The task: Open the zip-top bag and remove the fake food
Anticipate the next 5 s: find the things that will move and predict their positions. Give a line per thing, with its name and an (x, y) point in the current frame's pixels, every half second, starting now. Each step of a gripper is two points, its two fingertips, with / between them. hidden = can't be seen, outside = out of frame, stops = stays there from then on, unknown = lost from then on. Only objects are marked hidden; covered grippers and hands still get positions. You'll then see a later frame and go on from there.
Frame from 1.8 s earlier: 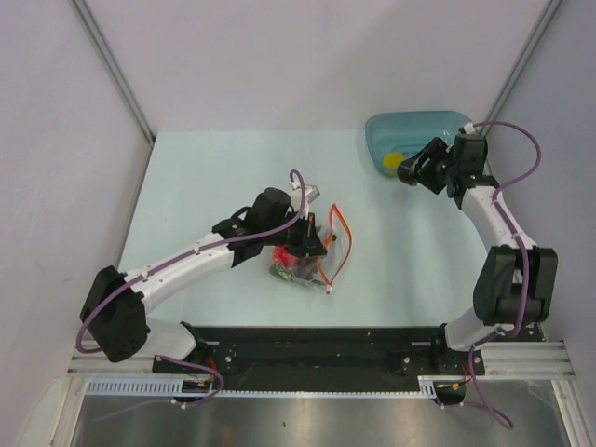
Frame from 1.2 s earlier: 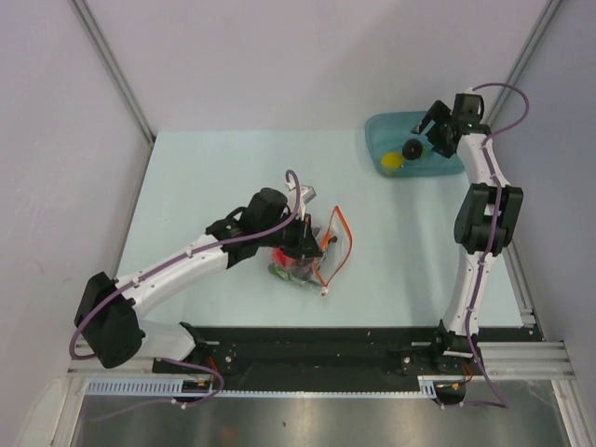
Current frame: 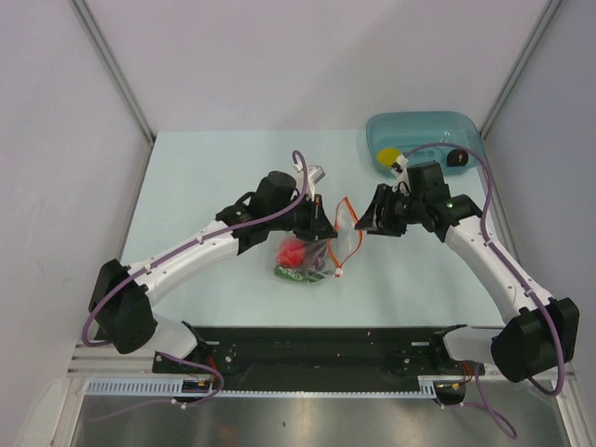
bunch of purple grapes: (316, 260) (316, 260) (316, 260) (317, 261) (316, 262) (316, 262) (322, 260) (334, 254) (332, 256) (332, 238) (320, 229)
green cucumber: (296, 275) (297, 275) (298, 276) (299, 277) (299, 277) (298, 275) (302, 270) (308, 266) (299, 264) (310, 267) (307, 268)
red apple: (292, 252) (293, 252) (293, 252) (292, 252) (292, 253) (292, 252) (303, 250) (319, 248) stops
robot's left gripper: (337, 234)/(337, 234) (338, 233)/(338, 233) (340, 237)/(340, 237) (343, 241)/(343, 241) (344, 243)/(344, 243) (339, 248)/(339, 248) (328, 245)/(328, 245) (316, 247)/(316, 247) (325, 241)/(325, 241) (313, 240)/(313, 240) (299, 243)/(299, 243)
robot's right gripper: (357, 227)/(367, 230) (341, 231)/(344, 233) (328, 245)/(331, 246) (321, 248)/(329, 251) (316, 254)/(324, 257) (320, 254)/(321, 254) (331, 250)/(332, 251) (342, 251)/(343, 251) (332, 248)/(333, 248) (334, 233)/(335, 233) (328, 219)/(328, 220)

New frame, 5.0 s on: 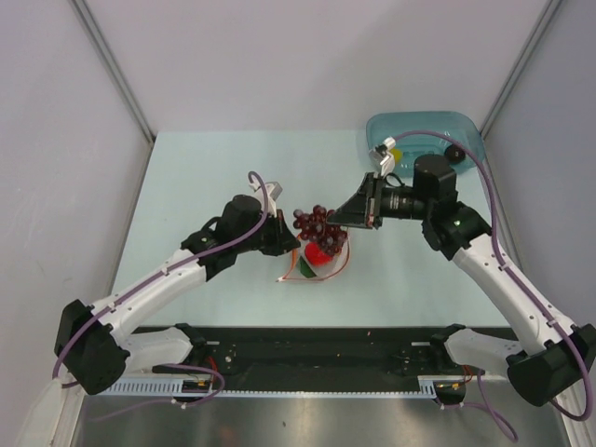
clear zip-top bag with orange zipper: (317, 255) (316, 245) (315, 242) (314, 241) (320, 243) (328, 247) (332, 252) (333, 252) (335, 252) (333, 253) (331, 256)
bunch of purple grapes: (319, 229) (358, 170) (392, 146) (418, 141) (420, 159) (413, 159) (407, 156) (396, 153) stops
yellow lemon: (389, 156) (389, 156) (389, 156) (389, 156) (389, 155) (389, 154) (389, 151) (388, 142) stops
robot's left gripper: (299, 243)/(299, 243) (296, 238)/(296, 238) (293, 231)/(293, 231) (294, 229)/(294, 229) (305, 231)/(305, 231) (320, 236)/(320, 236) (324, 243)/(324, 243) (324, 242)/(324, 242) (330, 240)/(330, 240) (341, 242)/(341, 242) (343, 244)/(343, 244)
robot's right gripper: (328, 219)/(328, 219) (366, 146)/(367, 146) (414, 129)/(415, 130) (426, 132)/(427, 133) (416, 140)/(430, 157) (414, 152)/(430, 173) (393, 142)/(409, 159) (389, 148)/(407, 166) (364, 205)/(383, 213) (353, 248)/(359, 248) (341, 267)/(349, 268)

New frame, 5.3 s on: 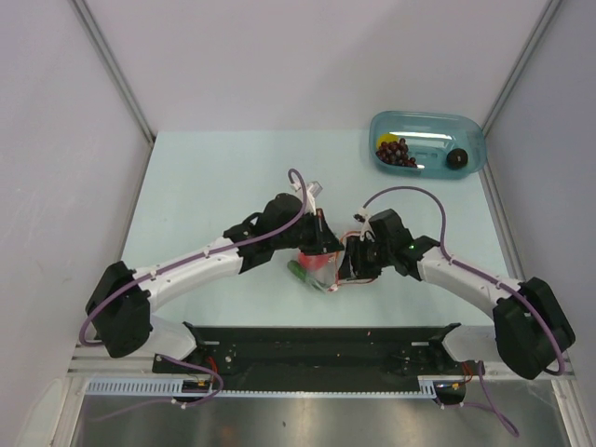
clear zip-top bag with orange zipper: (331, 262) (326, 270) (323, 272) (321, 271) (321, 267) (319, 259) (320, 262) (321, 262) (322, 261) (329, 259) (331, 254)
green cucumber: (305, 277) (303, 280) (303, 282) (314, 283) (338, 275) (362, 254) (396, 194) (414, 167) (428, 149) hidden (439, 156)
red apple: (313, 257) (308, 259) hidden hidden hidden (298, 256) (298, 255) (300, 255) (303, 254) stops
small orange vegetable with green leaves: hidden hidden (325, 249) (322, 247) (317, 243) (314, 242) (313, 244) (315, 247) (317, 249) (320, 245) (322, 243)
yellow lemon: (388, 142) (388, 142) (388, 142) (388, 142) (388, 142) (388, 142) (388, 142) (388, 142) (388, 142) (399, 136) (400, 135)
robot's left gripper: (344, 247)/(344, 247) (342, 256)/(342, 256) (333, 268)/(333, 268) (330, 267)/(330, 267) (322, 263)/(322, 263) (309, 249)/(309, 249) (309, 258)/(309, 258) (306, 260)/(306, 260) (310, 260)/(310, 260) (323, 256)/(323, 256) (331, 247)/(331, 247)
robot's right gripper: (336, 277)/(346, 277) (325, 287)/(335, 287) (316, 301)/(319, 301) (323, 295)/(326, 295) (351, 301)/(354, 301) (374, 292)/(377, 293) (404, 213)/(407, 216) (424, 168)/(426, 171) (422, 156)/(432, 168) (390, 201)/(407, 210) (361, 242)/(366, 243)

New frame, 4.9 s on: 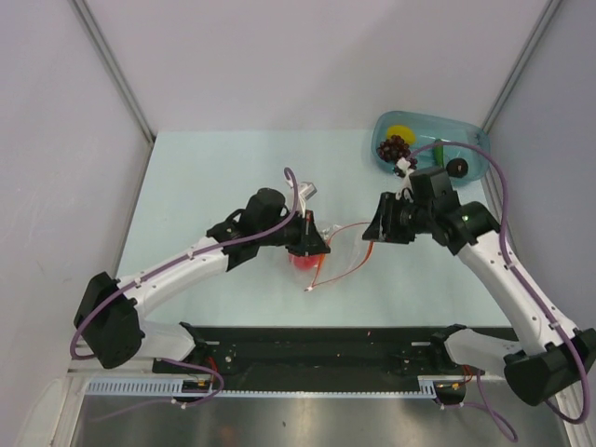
clear zip-top bag with orange zipper: (331, 254) (331, 251) (327, 261) (321, 267) (312, 278) (316, 282) (319, 283) (319, 289) (319, 296) (323, 281) (327, 264)
red apple: (304, 257) (313, 257) (313, 267) (306, 275) (293, 289) (298, 293) (298, 296) (304, 303) (312, 311) (319, 295) (323, 278)
small orange vegetable with green leaves: (321, 242) (327, 249) hidden hidden (280, 273) (288, 273) (295, 274) (300, 289) (305, 309) (305, 285) (304, 258)
robot's left gripper: (329, 249)/(329, 249) (336, 242)/(336, 242) (347, 251)/(347, 251) (346, 252)/(346, 252) (339, 258)/(339, 258) (338, 252)/(343, 253) (291, 266)/(291, 266) (286, 296)/(286, 296) (299, 302)/(299, 302) (298, 286)/(300, 286) (288, 277)/(291, 276)
robot's right gripper: (365, 235)/(374, 237) (346, 246)/(347, 246) (336, 245)/(337, 246) (319, 260)/(330, 263) (298, 273)/(316, 278) (303, 271)/(322, 276) (305, 280)/(325, 282) (300, 294)/(320, 295) (296, 309)/(317, 307) (300, 301)/(322, 301) (310, 265)/(331, 271)

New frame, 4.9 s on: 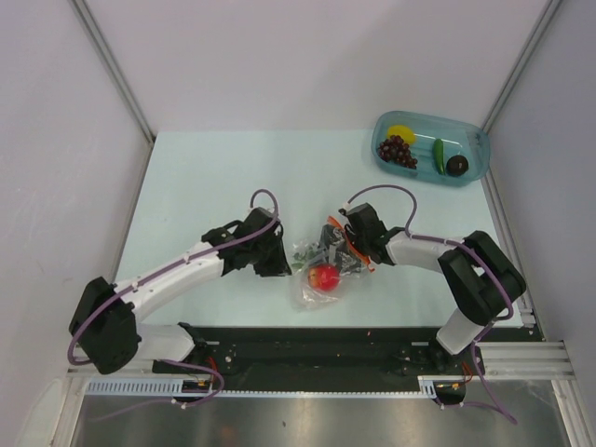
clear zip-top bag with orange zipper: (327, 264) (329, 264) (330, 265) (331, 265) (323, 270) (321, 275) (322, 276) (329, 278) (334, 274) (334, 276) (332, 280)
red apple: (323, 277) (321, 279) (322, 278) (324, 277) (320, 272) (321, 274) (324, 276) (335, 260) (337, 248) (334, 251) (331, 258)
small orange vegetable with green leaves: (304, 258) (304, 259) (305, 261) (306, 264) (297, 264) (296, 272) (298, 273) (302, 275) (307, 274) (309, 270) (311, 266)
robot's left gripper: (286, 273)/(290, 273) (310, 289)/(312, 288) (320, 300)/(321, 300) (305, 295)/(314, 293) (304, 236)/(321, 235) (306, 231)/(328, 230) (323, 232)/(327, 232) (320, 234)/(320, 234) (320, 244)/(320, 244) (326, 245)/(326, 245) (315, 254)/(315, 254)
robot's right gripper: (310, 265)/(332, 271) (306, 269)/(328, 275) (310, 279)/(332, 283) (312, 274)/(333, 279) (307, 268)/(331, 272) (306, 270)/(332, 272) (311, 273)/(337, 274) (323, 263)/(349, 265) (319, 247)/(342, 252) (321, 248)/(348, 254) (316, 259)/(344, 253)

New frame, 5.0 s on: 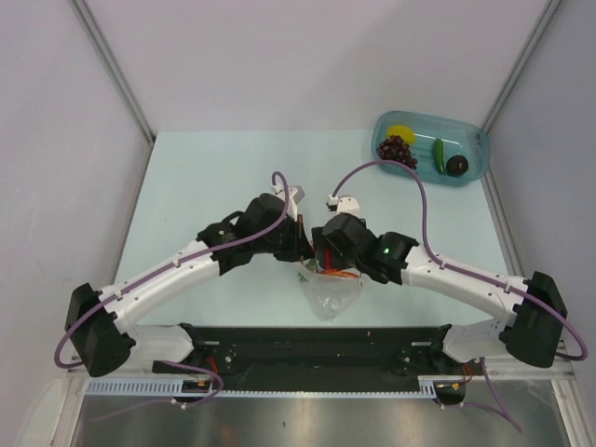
clear zip-top bag with orange zipper: (332, 280) (335, 272) (320, 261) (312, 258) (312, 262) (310, 268) (311, 270) (313, 269) (317, 267) (324, 265) (333, 266)
red apple: (331, 258) (334, 255) (326, 256) (349, 237) (402, 200) (429, 171) (430, 145) (429, 144) (428, 140) stops
small orange vegetable with green leaves: (311, 266) (317, 263) (299, 265) (292, 268) (294, 273) (295, 276) (295, 277) (295, 276) (298, 274) (307, 274) (323, 277)
robot's left gripper: (315, 254)/(315, 254) (317, 249)/(317, 249) (314, 213)/(314, 213) (312, 220)/(312, 220) (317, 229)/(317, 229) (318, 242)/(318, 242) (325, 241)/(325, 241) (329, 240)/(329, 240) (328, 240)/(328, 240) (339, 234)/(339, 234) (348, 228)/(348, 228)
robot's right gripper: (316, 259)/(344, 253) (319, 252)/(347, 241) (303, 276)/(326, 266) (323, 252)/(345, 250) (392, 190)/(414, 203) (424, 159)/(442, 176) (425, 137)/(443, 152) (413, 146)/(433, 162) (412, 157)/(437, 174) (346, 222)/(368, 227) (336, 257)/(338, 257)

